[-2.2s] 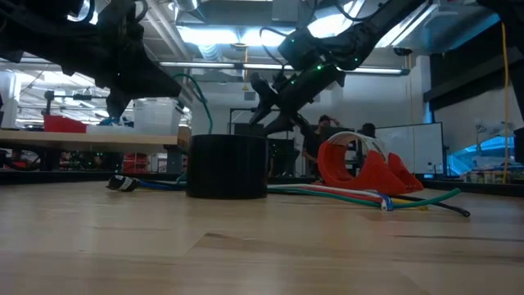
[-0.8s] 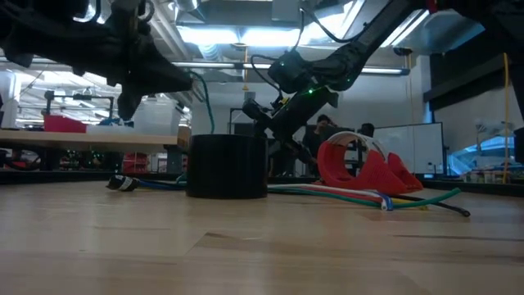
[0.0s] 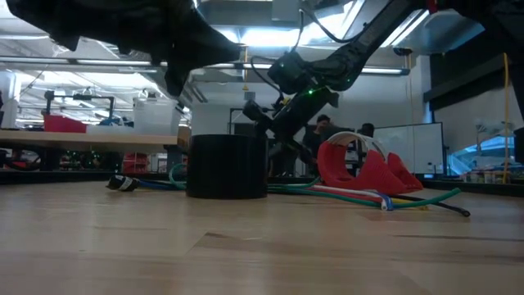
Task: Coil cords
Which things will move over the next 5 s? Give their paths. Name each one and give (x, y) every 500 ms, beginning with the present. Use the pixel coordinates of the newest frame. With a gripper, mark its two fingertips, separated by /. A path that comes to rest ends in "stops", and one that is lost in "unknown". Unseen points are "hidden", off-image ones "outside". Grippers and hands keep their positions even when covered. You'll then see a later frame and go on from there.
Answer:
green cord with plug: (219, 175) (219, 175) (219, 175) (219, 175) (219, 175) (219, 174) (219, 172) (218, 163) (216, 154) (214, 143) (212, 127)
robot's left gripper: (238, 54)/(239, 50) (241, 73)/(242, 70) (241, 70)/(242, 67) (241, 67)/(242, 64) (241, 67)/(242, 64) (241, 67)/(242, 64) (231, 61)/(232, 59) (212, 98)/(215, 96) (204, 119)/(213, 114) (197, 143)/(207, 141) (219, 113)/(225, 112)
robot's right gripper: (249, 152)/(260, 161) (251, 154)/(263, 162) (245, 152)/(256, 162) (249, 154)/(261, 163) (253, 157)/(260, 162) (255, 159)/(256, 160) (255, 156)/(255, 156) (242, 130)/(242, 130) (235, 116)/(235, 117) (230, 99)/(230, 99) (231, 50)/(231, 50)

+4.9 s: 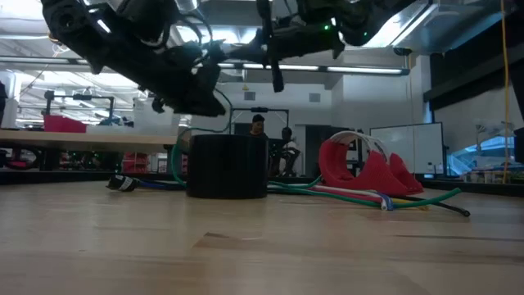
green cord with plug: (214, 129) (207, 118) (203, 112) (200, 110) (203, 108) (202, 107) (201, 106) (204, 106) (208, 107) (217, 110) (219, 109)
robot's left gripper: (218, 116)/(224, 114) (195, 92)/(198, 93) (196, 104)/(199, 104) (204, 112)/(214, 108) (212, 97)/(222, 94) (207, 99)/(217, 98) (208, 102)/(217, 101) (214, 98)/(215, 98) (227, 82)/(227, 82) (247, 50)/(247, 50) (248, 39)/(248, 38)
robot's right gripper: (230, 54)/(230, 54) (227, 27)/(227, 27) (216, 2)/(216, 3) (217, 5)/(217, 5) (226, 21)/(226, 21) (221, 7)/(221, 7) outside (227, 9)/(227, 9) (236, 36)/(236, 36) (239, 51)/(239, 51) (241, 59)/(241, 59)

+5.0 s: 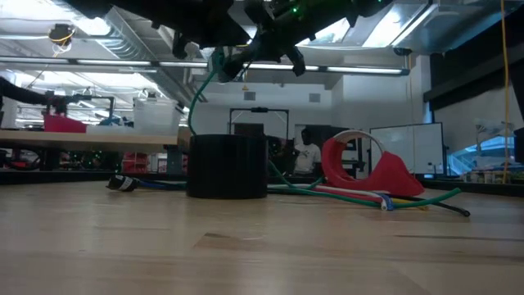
green cord with plug: (219, 109) (219, 105) (218, 107) (218, 106) (212, 111) (210, 115) (207, 117) (201, 118) (192, 121) (184, 123) (190, 121)
robot's left gripper: (248, 39)/(248, 38) (243, 31)/(243, 31) (233, 38)/(233, 38) (239, 37)/(239, 37) (232, 47)/(232, 47) (220, 68)/(220, 68) (223, 73)/(223, 73) (206, 94)/(206, 94) (171, 111)/(171, 111) (153, 113)/(153, 113) (155, 119)/(155, 119)
robot's right gripper: (241, 59)/(241, 59) (248, 64)/(248, 64) (247, 66)/(247, 66) (247, 64)/(247, 64) (254, 72)/(254, 72) (249, 72)/(249, 72) (249, 82)/(249, 82) (238, 65)/(238, 65) (239, 66)/(239, 66) (247, 77)/(247, 77) (247, 63)/(247, 63)

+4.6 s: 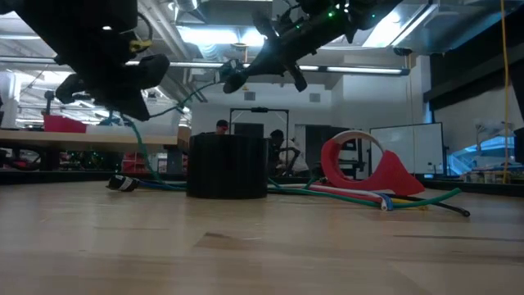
green cord with plug: (183, 123) (191, 120) (205, 117) (215, 114) (222, 110) (215, 113) (206, 118) (197, 119) (189, 119) (188, 140) (190, 146)
robot's left gripper: (149, 117)/(149, 117) (163, 116)/(163, 116) (217, 92)/(217, 92) (245, 64)/(245, 64) (242, 48)/(242, 48) (225, 40)/(225, 40) (188, 71)/(188, 71) (167, 87)/(167, 87) (169, 99)/(169, 99) (174, 99)/(174, 99) (177, 96)/(177, 96)
robot's right gripper: (247, 73)/(247, 73) (248, 63)/(249, 63) (247, 66)/(247, 66) (246, 76)/(247, 76) (247, 85)/(247, 85) (247, 87)/(247, 87) (244, 85)/(245, 85) (243, 82)/(243, 82) (239, 64)/(239, 64) (234, 60)/(234, 60) (264, 106)/(264, 106)

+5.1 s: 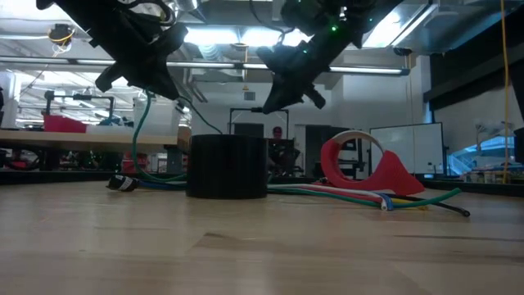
green cord with plug: (191, 146) (189, 147) (187, 177) stops
black tape roll: (227, 166) (227, 166) (227, 166) (227, 166) (227, 166) (227, 166) (222, 166) (215, 166) stops
robot's left gripper: (177, 96)/(177, 96) (176, 97)/(178, 96) (175, 97)/(176, 97) (166, 107)/(167, 107) stops
robot's right gripper: (265, 112)/(266, 112) (257, 131)/(261, 133) (262, 158)/(266, 160) (258, 166)/(261, 166) (247, 156)/(249, 154) (250, 159)/(251, 155) (248, 165)/(249, 162) (246, 166)/(247, 162) (242, 174)/(243, 170) (236, 167)/(238, 163) (229, 171)/(230, 167)

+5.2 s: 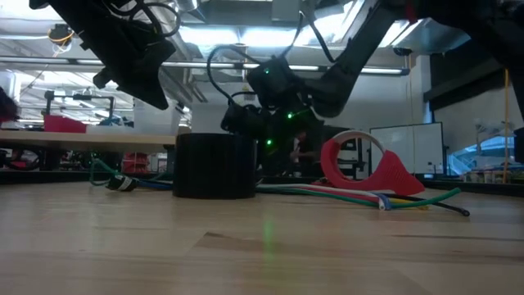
green cord with plug: (185, 177) (185, 175) (196, 166) (222, 150) (249, 134) (261, 125) (247, 118) (237, 114) (233, 115) stops
robot's left gripper: (166, 107)/(167, 107) (166, 107)/(167, 107) (164, 108)/(165, 108) (161, 110)/(162, 110) (161, 110)/(162, 110) (161, 110)/(162, 110) (174, 102)/(175, 102) (216, 95)/(218, 94) (243, 96)/(250, 90) (245, 106)/(252, 105) (250, 91)/(257, 91)
robot's right gripper: (227, 171)/(229, 166) (229, 163)/(230, 162) (246, 130)/(247, 130) (286, 111)/(286, 111) (329, 60)/(329, 60) (381, 46)/(381, 46) (372, 42)/(372, 42) (359, 38)/(359, 38) (347, 42)/(347, 42) (339, 39)/(339, 39) (339, 38)/(339, 39)

